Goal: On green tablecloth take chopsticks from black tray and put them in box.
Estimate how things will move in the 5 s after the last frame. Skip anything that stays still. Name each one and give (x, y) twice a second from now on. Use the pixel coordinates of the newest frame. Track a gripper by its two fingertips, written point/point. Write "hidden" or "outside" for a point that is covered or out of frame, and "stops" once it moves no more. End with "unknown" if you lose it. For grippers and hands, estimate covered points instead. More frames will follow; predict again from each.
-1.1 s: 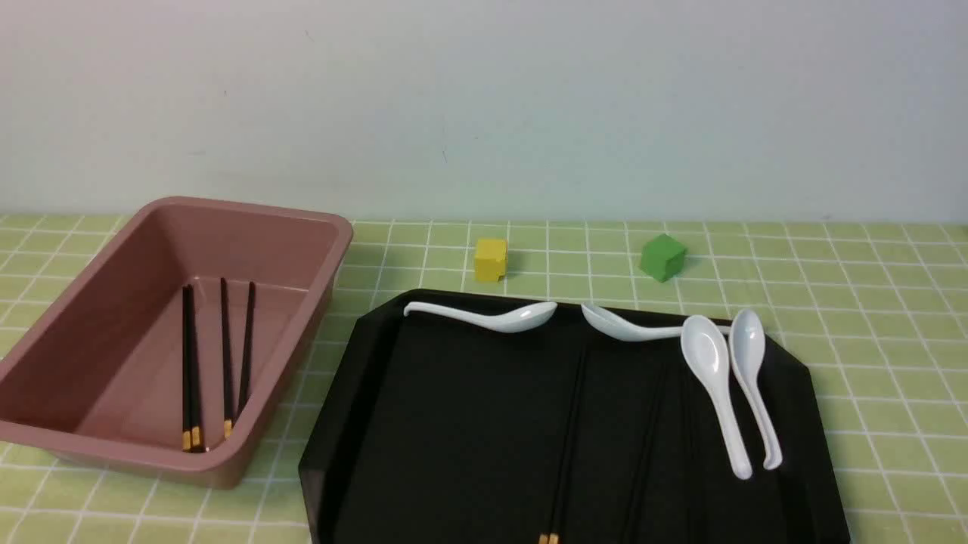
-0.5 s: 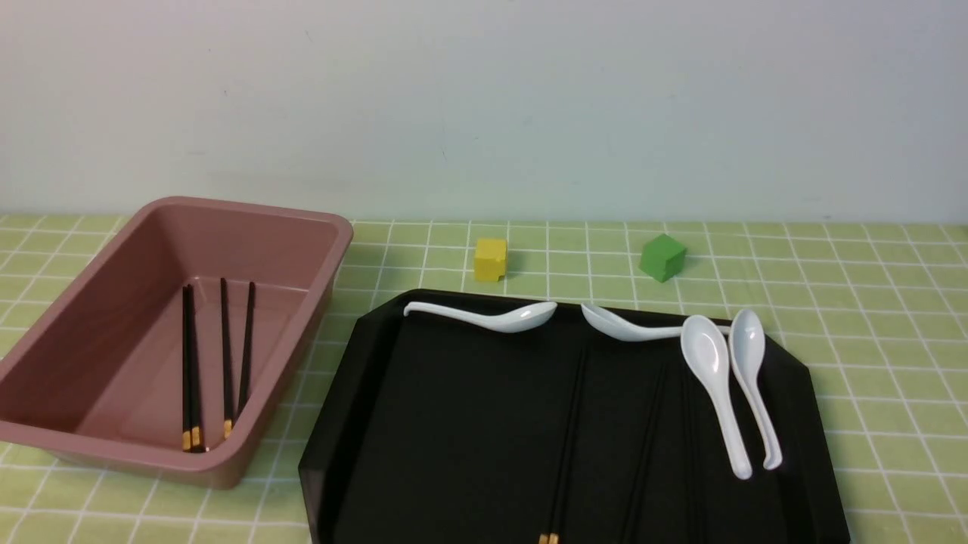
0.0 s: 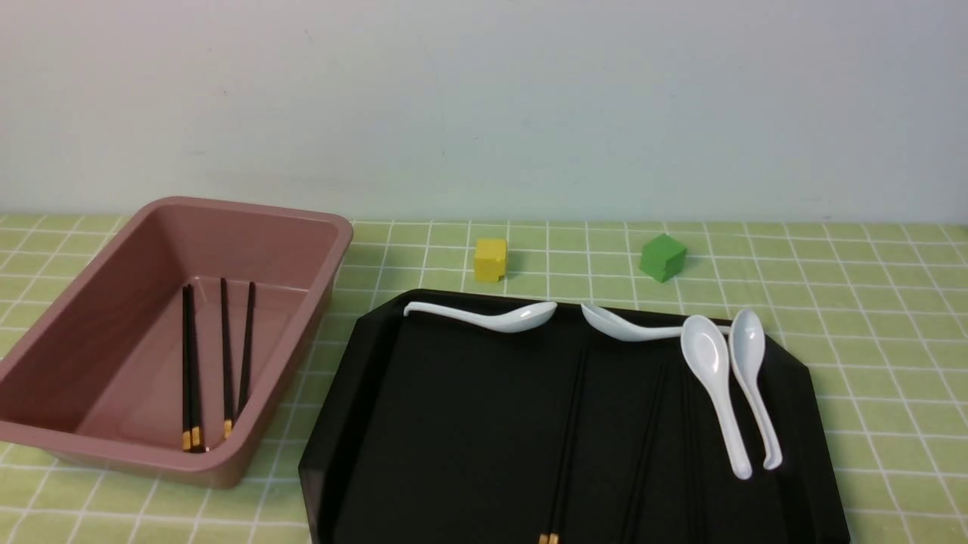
black chopstick with gold band: (563, 450) (563, 450) (563, 450) (563, 450) (563, 450) (563, 450) (563, 450) (536, 320) (301, 252) (206, 259) (193, 260)
black chopstick with gold band: (570, 450) (570, 450) (570, 450) (570, 450) (570, 450) (570, 450) (570, 450) (545, 320) (310, 252) (215, 259) (202, 260)
robot's left gripper: outside outside (217, 529)/(223, 523) outside (493, 464)/(534, 469) (536, 483)/(581, 493) (543, 493)/(571, 499) (554, 373)/(571, 375) (274, 234)/(291, 231) (192, 319)/(207, 316) (191, 310)/(210, 307)

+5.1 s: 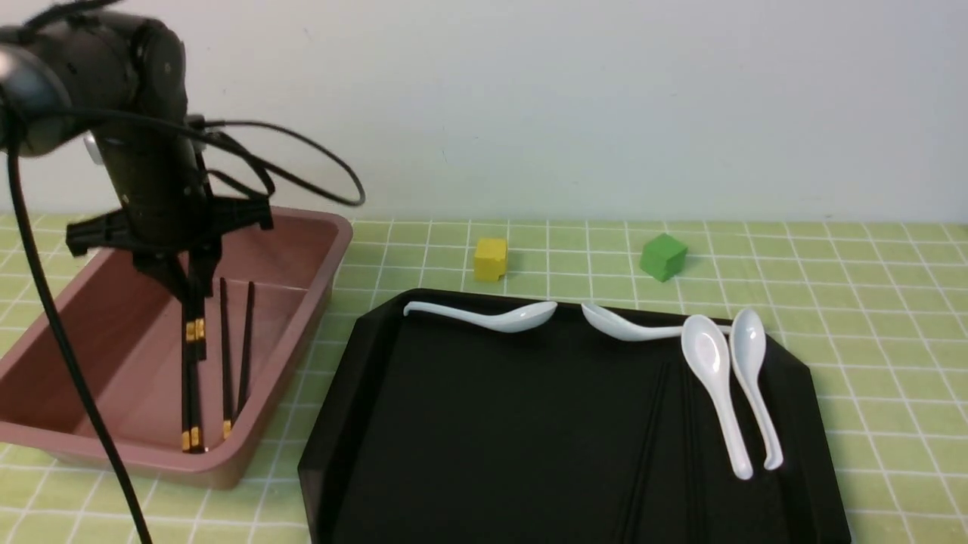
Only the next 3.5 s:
black chopstick with gold band: (191, 260) (208, 341) (217, 371) (233, 366) stops
black chopstick with gold band: (200, 260) (224, 341) (226, 368) (240, 364) stops
robot's left gripper: (185, 287)/(205, 284) (189, 261)/(229, 253) (118, 212)/(118, 212) (50, 369)/(50, 369) outside outside outside outside

